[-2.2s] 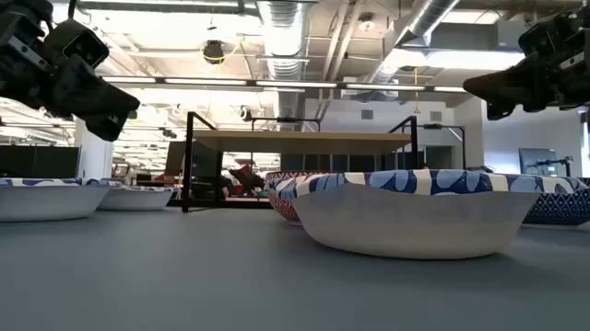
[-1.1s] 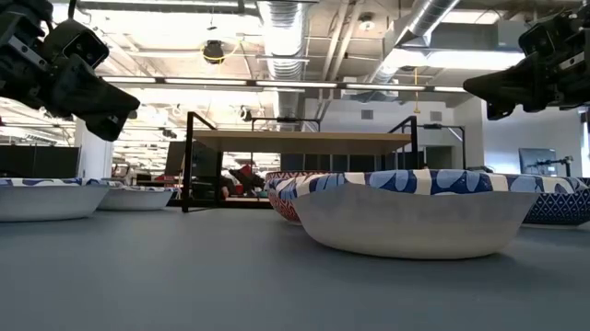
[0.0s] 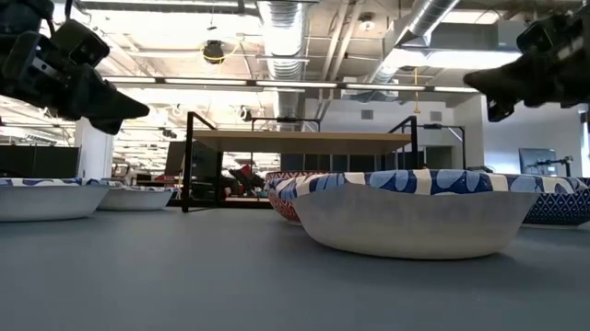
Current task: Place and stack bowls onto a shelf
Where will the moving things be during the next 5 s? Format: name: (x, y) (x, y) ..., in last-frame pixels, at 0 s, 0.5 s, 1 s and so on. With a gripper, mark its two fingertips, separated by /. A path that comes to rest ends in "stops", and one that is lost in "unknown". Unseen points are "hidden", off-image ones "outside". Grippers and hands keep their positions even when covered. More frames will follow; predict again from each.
white paper bowl with blue rim: (134, 198) (134, 198) (134, 198) (136, 195) (149, 156) (166, 91) (212, 80) (251, 112) (248, 120) (251, 121) (254, 121)
wooden shelf with black frame: (301, 158) (301, 158) (301, 158) (301, 158) (307, 158) (315, 157) (315, 157) (312, 157) (305, 157) stops
robot's left gripper: (145, 109)/(145, 109) (141, 143)/(143, 142) (150, 175)/(159, 180) (142, 198)/(144, 200) (169, 152)/(169, 152) (182, 84)/(182, 85) (247, 45)/(247, 45) (257, 114)/(257, 114) (244, 126)/(244, 126) (258, 110)/(258, 114) (234, 69)/(234, 69)
robot's right gripper: (465, 79)/(462, 81) (451, 89)/(450, 93) (437, 87)/(437, 95) (415, 88)/(417, 100) (354, 74)/(357, 82) (319, 77)/(330, 90) (402, 111)/(415, 111) (411, 143)/(422, 144) (400, 135)/(411, 136) (388, 90)/(400, 96) (336, 68)/(346, 81)

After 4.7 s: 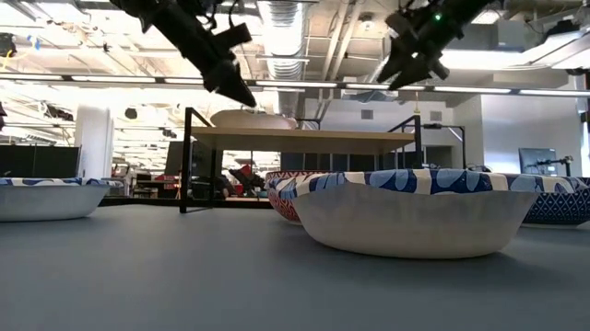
white paper bowl with blue rim: (422, 212) (422, 212) (422, 212) (419, 210) (405, 202) (403, 212) (404, 204) (406, 190) (371, 159) (336, 128) (312, 100)
robot's left gripper: (255, 99)/(256, 104) (204, 89)/(202, 86) (164, 125)/(158, 120) (237, 119)/(235, 113) (262, 114)/(262, 108) (261, 81)/(263, 74) (232, 116)/(237, 106) (236, 118)/(241, 104) (270, 111)/(276, 93) (287, 86)/(295, 76) (287, 72)/(292, 70)
robot's right gripper: (376, 81)/(387, 90) (306, 73)/(317, 88) (316, 132)/(323, 142) (405, 183)/(402, 190) (404, 161)/(401, 173) (374, 116)/(380, 142) (399, 179)/(395, 198) (400, 206)/(400, 219) (384, 185)/(384, 185) (367, 116)/(367, 117) (357, 93)/(357, 93)

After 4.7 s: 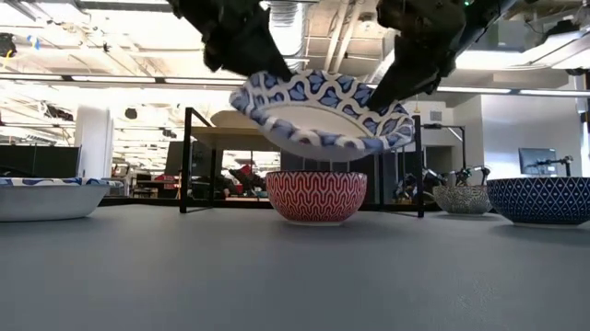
white paper bowl with blue rim: (254, 121) (254, 121) (254, 121) (254, 121) (259, 120) (270, 119) (273, 117) (274, 116) (270, 117) (265, 119) (264, 119)
white paper bowl with blue rim: (322, 116) (305, 90) (283, 66) (261, 71) (260, 101) (268, 109) (272, 110) (274, 110) (269, 113) (263, 115) (262, 116)
robot's left gripper: (282, 83)/(290, 77) (287, 76)/(287, 76) (274, 36)/(274, 36) (236, 57)/(236, 57) (238, 95)/(246, 93) (242, 88)/(251, 87) (253, 137)/(260, 139) (259, 89)/(266, 89) (267, 126)/(273, 126) (248, 120)/(254, 121) (228, 77)/(231, 72)
robot's right gripper: (366, 107)/(366, 108) (352, 71)/(353, 75) (375, 58)/(379, 74) (374, 80)/(382, 93) (375, 81)/(383, 93) (371, 86)/(381, 97) (370, 87)/(380, 98) (370, 87)/(379, 98) (370, 83)/(379, 95) (366, 77)/(375, 90) (276, 55)/(285, 89)

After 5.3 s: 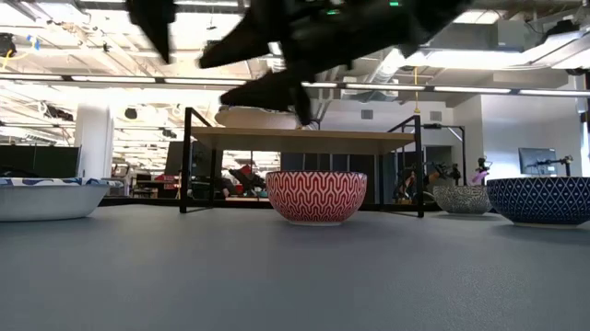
white paper bowl with blue rim: (39, 199) (39, 199) (39, 199) (29, 178) (39, 169) (88, 157) (99, 136) (153, 99) (209, 42) (249, 50) (261, 100)
robot's left gripper: (172, 64)/(171, 54) (49, 117)/(38, 119) (39, 127)/(30, 131) (39, 128)/(33, 132) (31, 125)/(24, 128) (116, 65)/(119, 63) (110, 75)/(110, 75) (135, 73)/(135, 74) (184, 4)/(184, 4) (222, 40)/(222, 40) (231, 86)/(237, 83)
robot's right gripper: (199, 65)/(218, 101) (97, 104)/(124, 141) (100, 160)/(124, 187) (103, 183)/(112, 191) (129, 171)/(129, 171) (187, 129)/(187, 129) (201, 96)/(201, 96) (240, 56)/(245, 62) (324, 82)/(330, 93) (363, 86)/(369, 98) (386, 101)/(394, 111)

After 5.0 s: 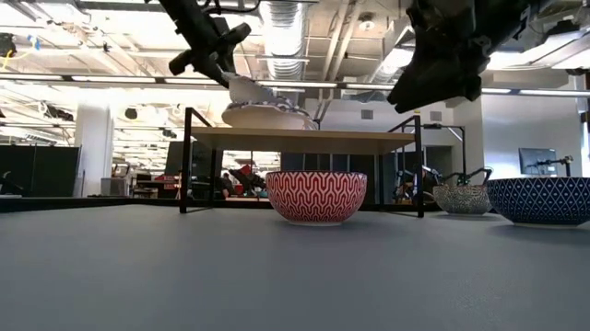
white paper bowl with blue rim: (269, 119) (271, 119) (269, 119) (260, 118) (251, 118) stops
white paper bowl with blue rim: (267, 115) (269, 114) (268, 114) (259, 115) (250, 113) stops
white paper bowl with blue rim: (261, 100) (258, 102) (258, 104) (257, 110) (248, 108) stops
robot's left gripper: (231, 86)/(237, 83) (245, 63)/(254, 59) (257, 108)/(263, 108) (264, 124)/(268, 124) (251, 107)/(255, 105) (217, 37)/(220, 32) (127, 66)/(122, 56) outside outside outside outside
robot's right gripper: (386, 101)/(394, 111) (390, 102)/(399, 112) (387, 101)/(396, 111) (383, 104)/(392, 113) (374, 98)/(383, 107) (325, 77)/(333, 94) (208, 85)/(220, 112) (110, 87)/(134, 124) outside/(1, 152) outside/(16, 188) outside

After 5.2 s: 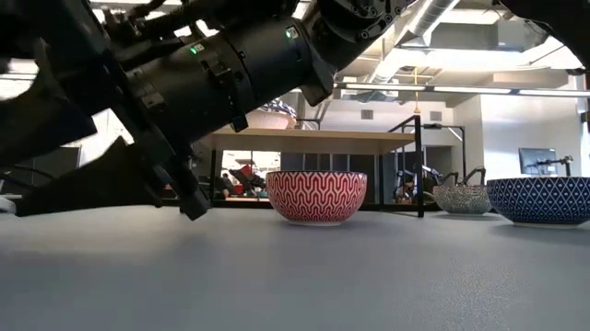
white paper bowl with blue rim: (251, 118) (251, 118) (251, 118) (251, 118) (251, 118) (251, 118) (251, 118) (256, 118) (269, 118) (277, 118) (277, 118)
white paper bowl with blue rim: (250, 113) (250, 113) (250, 113) (250, 113) (250, 113) (250, 113) (250, 113) (255, 113) (269, 114) (277, 114) (277, 114)
white paper bowl with blue rim: (249, 108) (249, 108) (249, 108) (249, 108) (249, 108) (249, 108) (249, 108) (254, 108) (268, 109) (277, 110) (277, 110)
white paper bowl with blue rim: (2, 207) (4, 210) (6, 191) (18, 168) (40, 152) (110, 100) (192, 29) (211, 40) (248, 79) (270, 102) (270, 102)
robot's left gripper: outside outside outside (53, 73)/(38, 69) (17, 91)/outside (86, 78)/(86, 78) outside (196, 25)/(197, 24) (227, 81)/(236, 77) (246, 46)/(258, 38) (266, 109)/(272, 109)
robot's right gripper: outside/(22, 206) outside/(36, 223) (14, 195)/(15, 195) (97, 171)/(99, 172) (131, 127)/(133, 127) (225, 63)/(238, 66) (315, 92)/(327, 82) (326, 131)/(334, 126) (371, 72)/(378, 72) (404, 63)/(411, 63) (417, 42)/(424, 44)

